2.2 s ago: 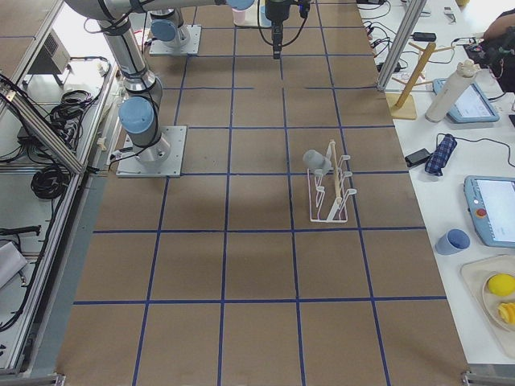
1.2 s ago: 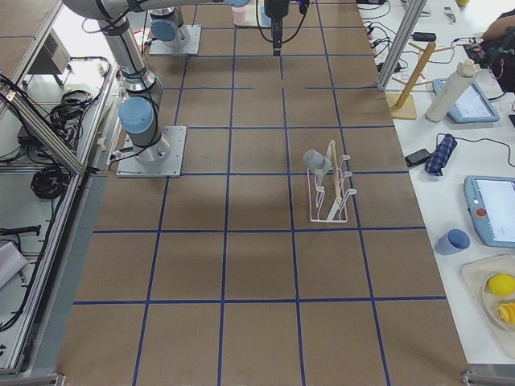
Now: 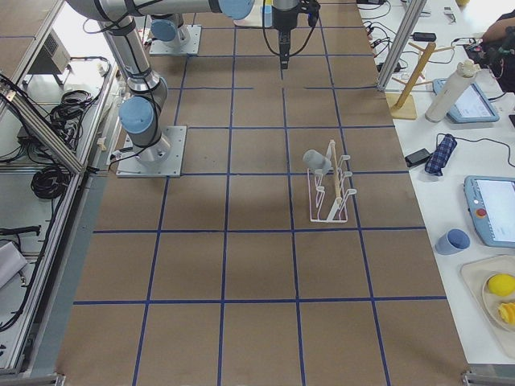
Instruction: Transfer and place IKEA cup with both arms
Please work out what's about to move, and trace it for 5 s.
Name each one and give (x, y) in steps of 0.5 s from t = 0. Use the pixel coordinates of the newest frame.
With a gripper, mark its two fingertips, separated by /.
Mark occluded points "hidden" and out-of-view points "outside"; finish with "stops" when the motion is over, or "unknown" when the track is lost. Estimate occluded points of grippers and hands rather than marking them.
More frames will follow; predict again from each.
light grey cup: (317, 162) (317, 162) (317, 162) (317, 162) (317, 162) (317, 162) (317, 162) (318, 162) (321, 160) (321, 155) (305, 136)
black robot gripper: (284, 69)/(284, 64) (288, 96)/(289, 90) (293, 122)/(293, 115) (300, 142)/(300, 135) (306, 160)/(307, 153) (308, 163)/(309, 156) (310, 166)/(311, 159) (312, 168)/(313, 161) (314, 165)/(315, 158) (313, 160)/(315, 153) (298, 141)/(300, 133)

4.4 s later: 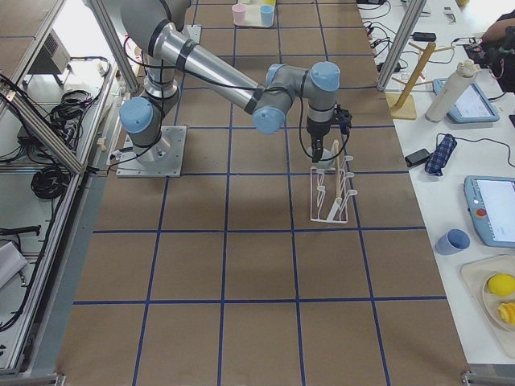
light grey cup: (323, 158) (307, 138) (291, 120) hidden hidden hidden hidden hidden hidden hidden hidden
black robot gripper: (315, 162)/(317, 155) (300, 143)/(302, 136) (284, 123)/(288, 116) (278, 89)/(282, 83) (271, 54)/(277, 51) (265, 25)/(272, 22) (261, 10)/(269, 8) outside outside outside outside

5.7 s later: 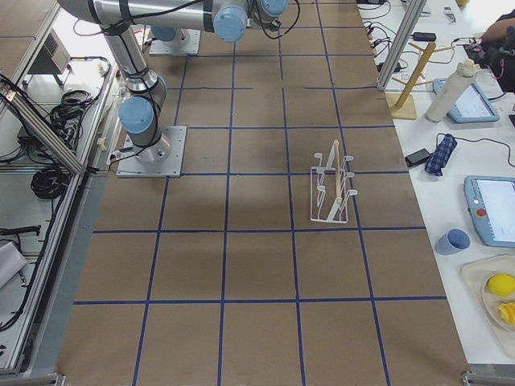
black robot gripper: outside outside (261, 20)/(269, 17) (267, 46)/(268, 40) (272, 59)/(271, 52) (274, 65)/(275, 58) (277, 72)/(279, 65) (279, 72)/(281, 66) (280, 68)/(281, 62) (280, 64)/(281, 59) (282, 63)/(282, 58)

